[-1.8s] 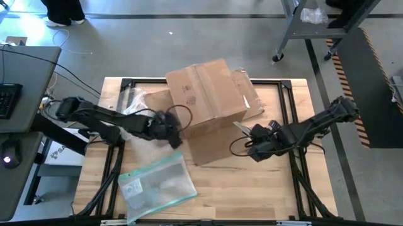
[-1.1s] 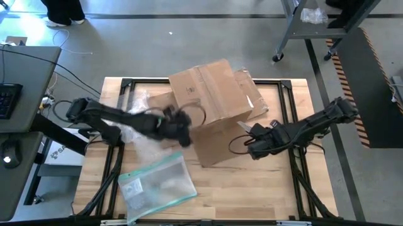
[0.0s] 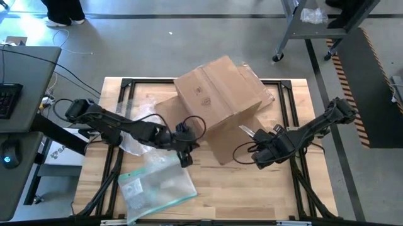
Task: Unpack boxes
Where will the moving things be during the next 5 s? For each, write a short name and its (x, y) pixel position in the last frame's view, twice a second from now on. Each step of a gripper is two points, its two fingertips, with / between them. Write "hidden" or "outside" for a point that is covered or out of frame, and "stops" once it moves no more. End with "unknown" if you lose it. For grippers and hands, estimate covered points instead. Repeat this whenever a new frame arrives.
silver and black box cutter: (251, 134) (256, 137) (261, 131) (254, 123) (253, 123) (253, 122) (252, 122) (251, 122) (250, 121) stops
robot's left gripper: (200, 145)/(200, 145) (199, 146)/(199, 146) (200, 146)/(200, 146) (210, 112)/(210, 112) (204, 102)/(204, 102) (205, 105)/(205, 105) (206, 105)/(206, 105) (217, 112)/(217, 112) (194, 114)/(194, 114) (204, 116)/(204, 116) (207, 121)/(207, 121)
robot's right gripper: (261, 144)/(264, 140) (265, 148)/(268, 144) (270, 143)/(274, 139) (263, 134)/(267, 131) (260, 129)/(263, 125) (262, 133)/(265, 129) (263, 132)/(267, 128) (260, 132)/(263, 128) (258, 130)/(262, 126) (253, 130)/(256, 126) (256, 130)/(259, 125)

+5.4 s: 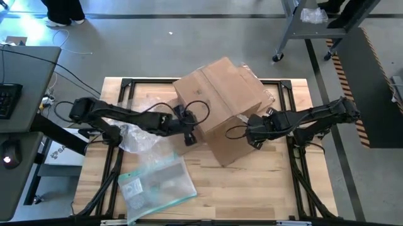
brown cardboard box: (215, 109) (225, 104) (231, 100) (231, 100) (231, 100) (231, 100) (231, 100) (227, 103) (234, 104) stops
silver and black box cutter: (248, 121) (247, 127) (251, 128) (259, 123) (258, 120) (263, 116) (262, 115) (253, 117) (244, 132) (257, 141) (257, 142)
robot's left gripper: (197, 122)/(197, 122) (211, 130)/(211, 130) (208, 128)/(208, 128) (212, 130)/(212, 130) (215, 128)/(215, 128) (208, 126)/(208, 126) (206, 122)/(206, 122) (210, 118)/(210, 118) (213, 122)/(213, 122) (214, 129)/(214, 129) (214, 129)/(214, 129)
robot's right gripper: (255, 130)/(258, 125) (247, 139)/(248, 135) (264, 128)/(267, 124) (239, 140)/(240, 135) (267, 130)/(271, 127) (274, 130)/(277, 127) (272, 126)/(275, 122) (263, 126)/(266, 122) (256, 130)/(256, 130) (261, 140)/(263, 138) (250, 152)/(261, 146)

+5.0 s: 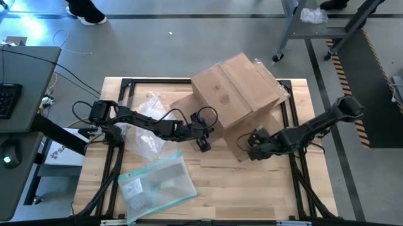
brown cardboard box: (234, 104) (234, 104) (227, 116) stops
clear bubble wrap: (149, 128) (149, 128) (149, 138) (149, 139) (149, 139) (150, 140) (150, 140) (151, 141) stops
silver and black box cutter: (257, 142) (254, 139) (251, 149) (249, 157) (246, 160) (247, 160) (248, 159) (248, 158) (250, 158) (253, 151) (260, 131)
robot's left gripper: (214, 129)/(214, 129) (214, 129)/(214, 129) (215, 137)/(215, 137) (220, 141)/(220, 141) (220, 141)/(220, 141) (220, 141)/(220, 141) (220, 141)/(220, 141) (220, 141)/(220, 141) (219, 141)/(219, 141) (218, 142)/(218, 142) (211, 139)/(211, 139)
robot's right gripper: (250, 152)/(261, 146) (248, 143)/(259, 138) (253, 152)/(256, 150) (257, 159)/(257, 158) (251, 161)/(253, 157) (246, 165)/(254, 158) (250, 163)/(257, 156) (254, 162)/(260, 153) (257, 166)/(261, 159) (263, 162)/(265, 158) (270, 139)/(273, 135)

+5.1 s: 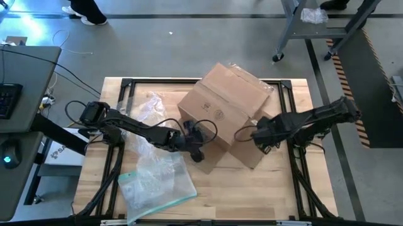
clear bubble wrap: (152, 143) (152, 143) (152, 143) (152, 143) (152, 141) (149, 134) (147, 129) stops
silver and black box cutter: (261, 129) (263, 123) (262, 122) (262, 122) (259, 122) (251, 126) (240, 137) (238, 143) (232, 144) (225, 141) (221, 138)
robot's left gripper: (207, 136)/(207, 136) (195, 126)/(195, 126) (201, 129)/(201, 129) (202, 129)/(202, 129) (206, 128)/(206, 128) (209, 125)/(209, 125) (209, 125)/(209, 125) (208, 135)/(208, 135) (208, 132)/(209, 135) (215, 128)/(216, 139) (221, 125)/(223, 136)
robot's right gripper: (270, 138)/(273, 134) (270, 133)/(274, 130) (271, 137)/(275, 134) (271, 135)/(274, 131) (265, 134)/(268, 131) (264, 136)/(266, 132) (258, 148)/(258, 143) (232, 145)/(233, 139) (223, 136)/(226, 131) (218, 134)/(221, 129) (215, 135)/(218, 130)

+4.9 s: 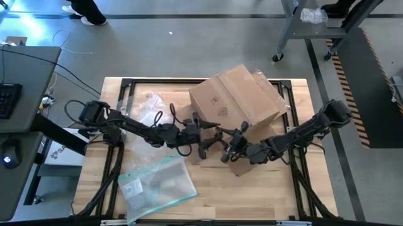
silver and black box cutter: (221, 138) (216, 132) (208, 129) (203, 139) (205, 139) (210, 137) (214, 136) (213, 141) (212, 143) (211, 144) (210, 146)
robot's left gripper: (220, 125)/(222, 136) (220, 125)/(221, 129) (201, 125)/(201, 127) (196, 136)/(195, 138) (197, 138)/(197, 140) (199, 138)/(199, 146) (189, 126)/(191, 134) (208, 134)/(208, 145) (210, 141)/(210, 145) (203, 143)/(203, 145) (197, 148)/(196, 150)
robot's right gripper: (215, 135)/(218, 130) (215, 135)/(218, 130) (224, 147)/(229, 134) (211, 154)/(211, 139) (202, 150)/(203, 142) (207, 142)/(208, 139) (220, 140)/(221, 137) (215, 145)/(216, 142) (215, 146)/(215, 143) (226, 149)/(227, 139) (218, 155)/(217, 145)

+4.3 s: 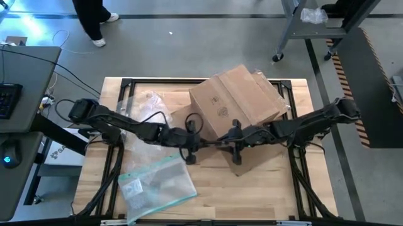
brown cardboard box: (230, 117) (230, 117) (230, 117) (230, 117) (230, 117) (230, 117) (229, 134) (227, 146) stops
clear bubble wrap: (147, 129) (147, 129) (147, 129) (147, 129) (147, 129) (147, 129) (147, 141) (146, 149) stops
silver and black box cutter: (212, 143) (210, 145) (208, 148) (207, 150) (224, 137) (241, 125) (239, 129) (231, 125) (226, 120) (224, 118) (220, 115)
robot's left gripper: (209, 142)/(209, 144) (196, 145)/(196, 147) (201, 151)/(201, 153) (201, 151)/(201, 153) (201, 130)/(202, 134) (197, 71)/(197, 71) (193, 110)/(193, 110) (180, 115)/(180, 115) (204, 109)/(201, 115) (203, 116)/(201, 123) (198, 110)/(197, 118)
robot's right gripper: (218, 149)/(218, 141) (221, 159)/(220, 149) (208, 159)/(208, 148) (198, 154)/(198, 149) (228, 117)/(230, 114) (231, 122)/(233, 119) (233, 128)/(235, 125) (221, 128)/(222, 124) (220, 116)/(221, 113) (214, 119)/(215, 116) (204, 111)/(206, 108)

